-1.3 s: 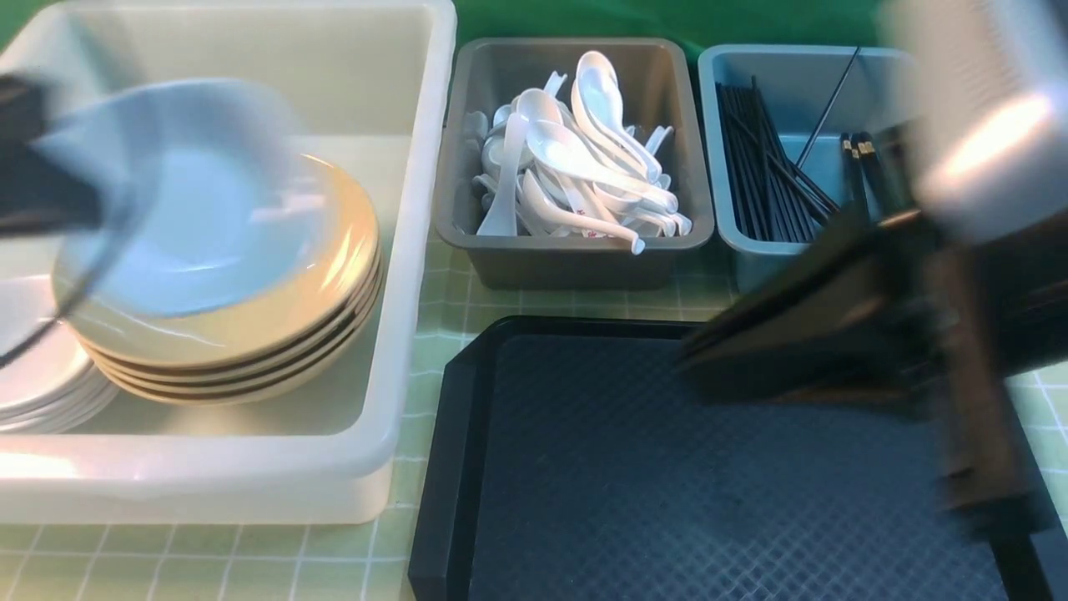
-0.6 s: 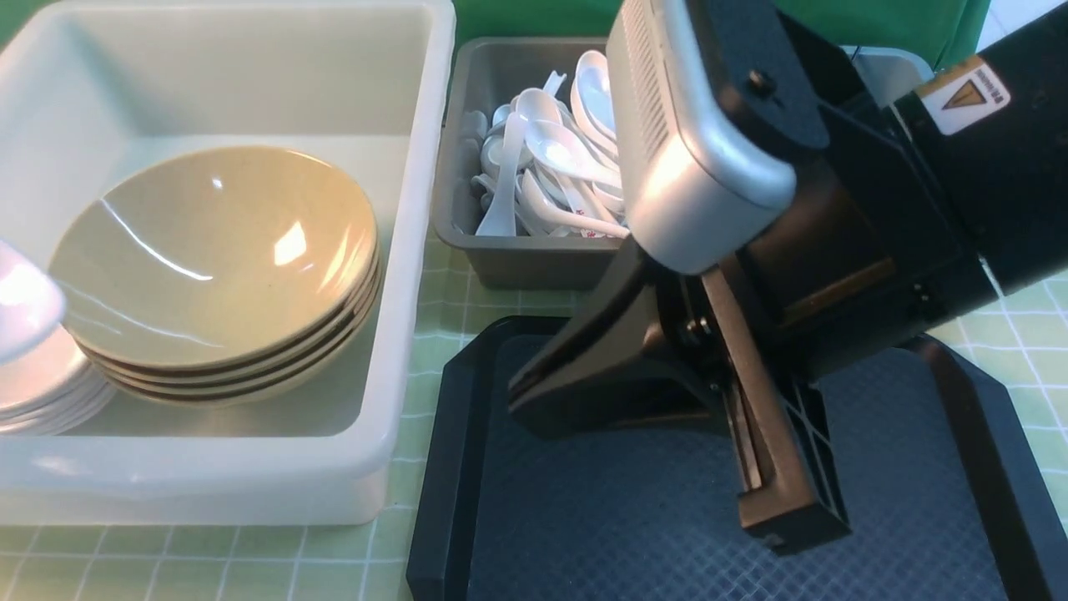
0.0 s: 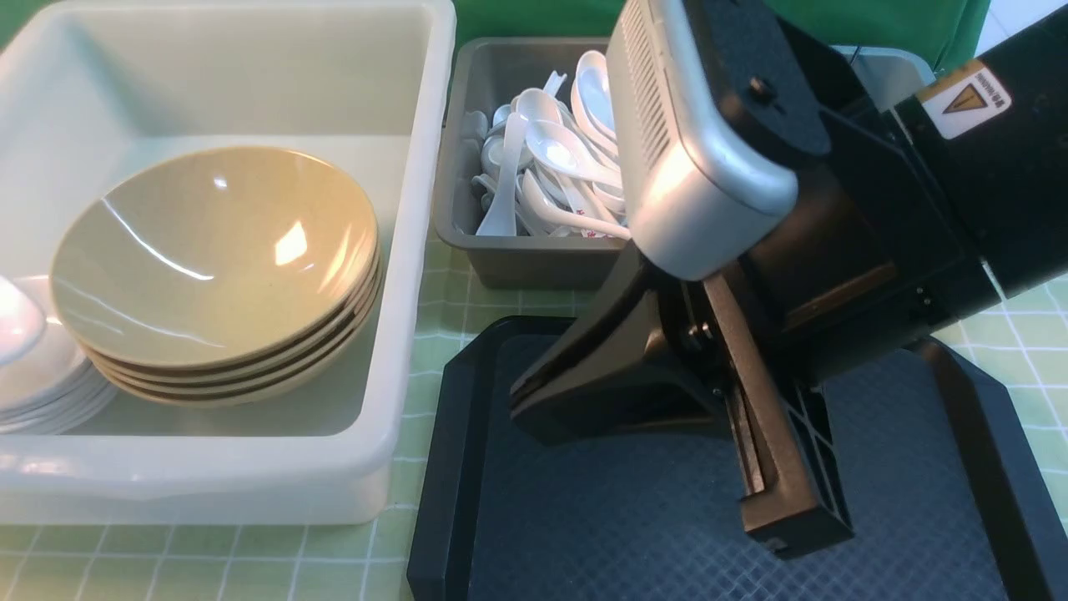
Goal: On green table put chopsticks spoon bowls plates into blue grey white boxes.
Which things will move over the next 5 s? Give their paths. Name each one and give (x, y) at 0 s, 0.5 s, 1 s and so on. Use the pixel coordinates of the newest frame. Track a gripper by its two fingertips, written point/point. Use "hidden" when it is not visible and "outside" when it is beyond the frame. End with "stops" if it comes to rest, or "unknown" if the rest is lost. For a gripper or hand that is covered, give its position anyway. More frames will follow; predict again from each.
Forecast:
small white dish: (13, 319) (29, 334) stops
robot's left gripper: outside outside outside (85, 162)/(173, 133) (403, 197)/(403, 197) (364, 473)/(364, 473) outside outside (38, 426)/(38, 426) (120, 540)/(120, 540) (123, 552)/(123, 552)
robot's right gripper: (522, 345)/(523, 340) (520, 342)/(522, 335) (520, 342)/(522, 334) (561, 186)/(565, 180) (926, 191)/(933, 189) outside outside outside stops

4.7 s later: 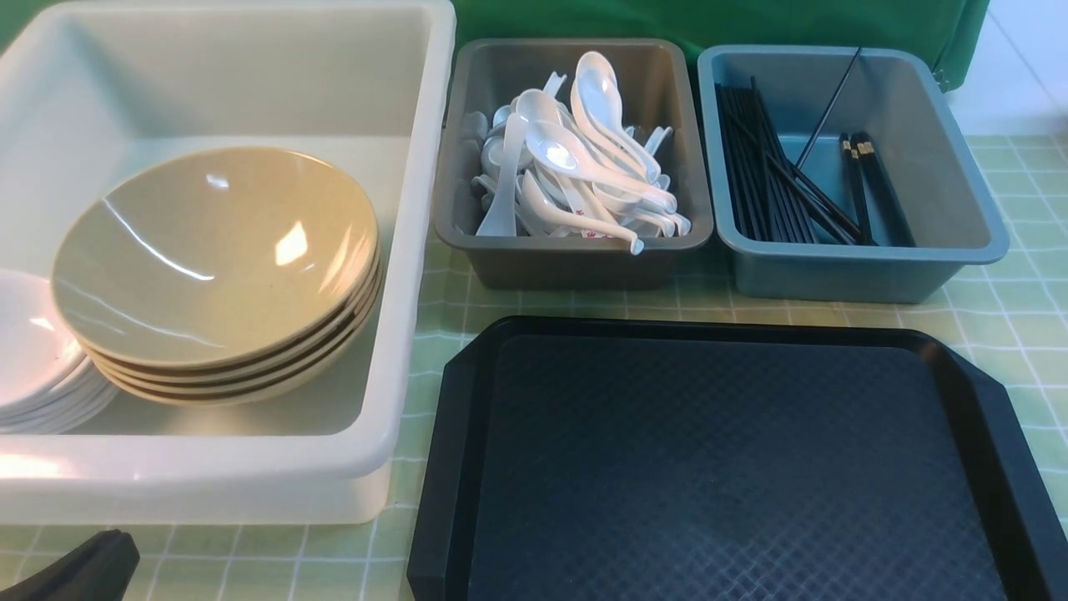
robot's left gripper: (123, 551)/(123, 551) (122, 551)/(122, 551) (86, 547)/(86, 547) (63, 546)/(63, 546) stops

